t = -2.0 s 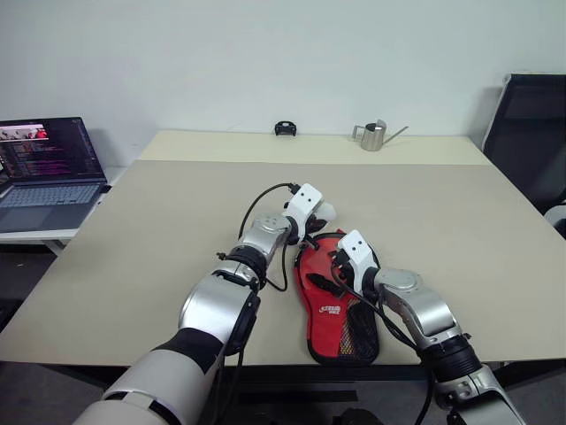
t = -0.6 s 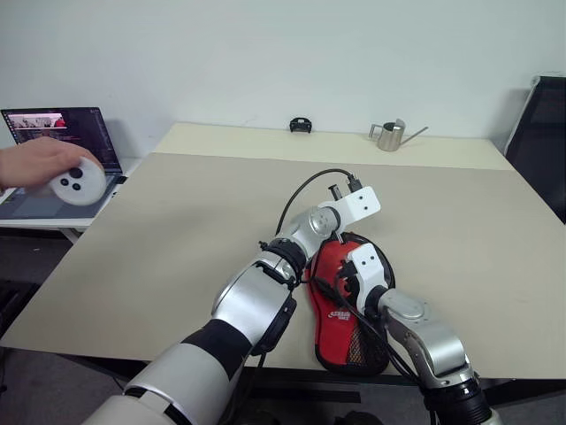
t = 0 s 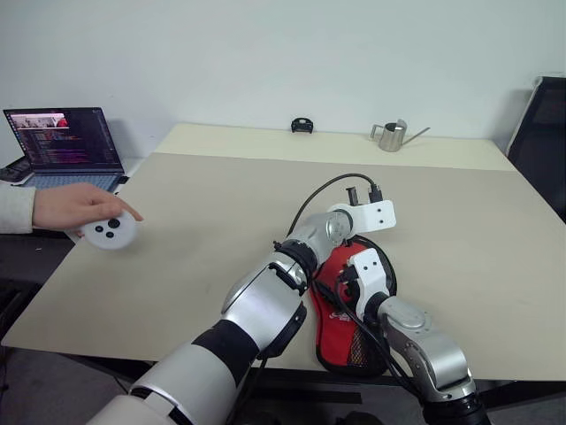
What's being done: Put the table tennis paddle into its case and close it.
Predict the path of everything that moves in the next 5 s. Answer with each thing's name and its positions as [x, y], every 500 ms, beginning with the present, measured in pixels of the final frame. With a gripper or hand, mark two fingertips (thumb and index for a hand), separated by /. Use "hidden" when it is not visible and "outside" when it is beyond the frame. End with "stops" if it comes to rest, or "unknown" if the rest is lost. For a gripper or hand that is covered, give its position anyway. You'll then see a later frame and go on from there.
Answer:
white handheld controller: [104, 227] [88, 236] hidden hidden hidden hidden hidden hidden hidden hidden hidden
left gripper: [386, 218]/[386, 225] [376, 223]/[378, 238] [339, 206]/[342, 222] [304, 217]/[313, 236] [306, 238]/[318, 264] [336, 248]/[344, 279] [344, 262]/[351, 291] [345, 268]/[352, 296] [346, 271]/[351, 301] [342, 272]/[348, 302] [340, 272]/[346, 302]
right gripper: [340, 268]/[315, 282] [340, 271]/[315, 285] [341, 266]/[317, 281] [355, 269]/[334, 289] [372, 282]/[355, 308] [399, 278]/[380, 304] [419, 253]/[399, 276] [403, 215]/[381, 230] [373, 202]/[349, 209] [352, 205]/[334, 212] [346, 212]/[332, 221]
human hand: [121, 211]/[142, 220] [109, 218]/[130, 229] outside outside outside outside outside outside outside outside outside

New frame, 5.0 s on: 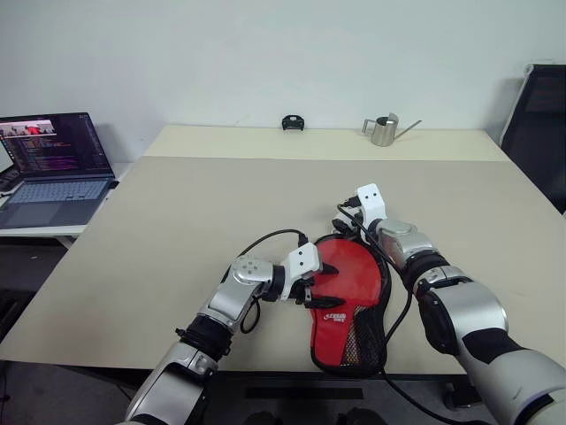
red and black paddle case: [348, 301] [349, 300] [349, 299] [351, 300] [353, 302] [356, 304] [356, 307] [355, 310] [353, 311] [356, 312] [358, 313]
white plush zipper charm: [350, 218] [352, 217] [367, 214] [390, 220] [417, 238] [435, 286] [427, 367] [406, 399] [387, 399] [383, 405] [391, 417]
left gripper: [340, 272]/[346, 302] [344, 270]/[349, 300] [344, 270]/[348, 299] [346, 271]/[350, 300] [350, 272]/[353, 302] [352, 274]/[355, 304] [354, 277]/[356, 307] [353, 279]/[355, 309] [352, 281]/[354, 310] [355, 282]/[357, 311] [357, 282]/[358, 312]
right gripper: [346, 212]/[332, 221] [347, 212]/[338, 221] [360, 210]/[353, 218] [383, 216]/[375, 221] [412, 233]/[405, 239] [432, 278]/[425, 287] [421, 354]/[416, 371] [400, 384]/[393, 407] [381, 384]/[375, 408] [378, 387]/[379, 421] [386, 391]/[386, 423]

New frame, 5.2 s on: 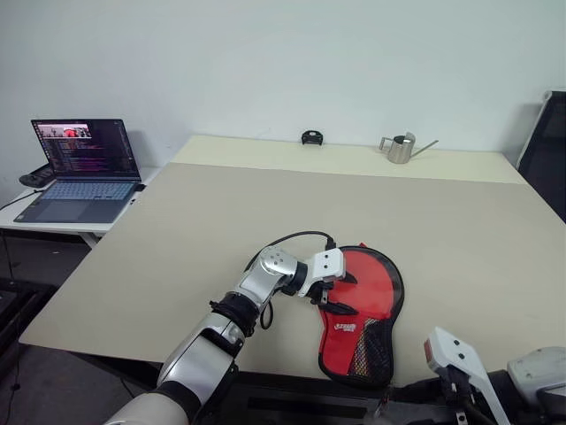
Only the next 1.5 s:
white plush zipper charm: [394, 422] [373, 406] [373, 393] [370, 391]
left gripper: [358, 282]/[359, 313] [351, 275]/[354, 305] [332, 263]/[339, 292] [272, 237]/[287, 261]
right gripper: [389, 393]/[389, 423] [392, 320]/[387, 347] [388, 262]/[383, 282] [392, 238]/[386, 256]

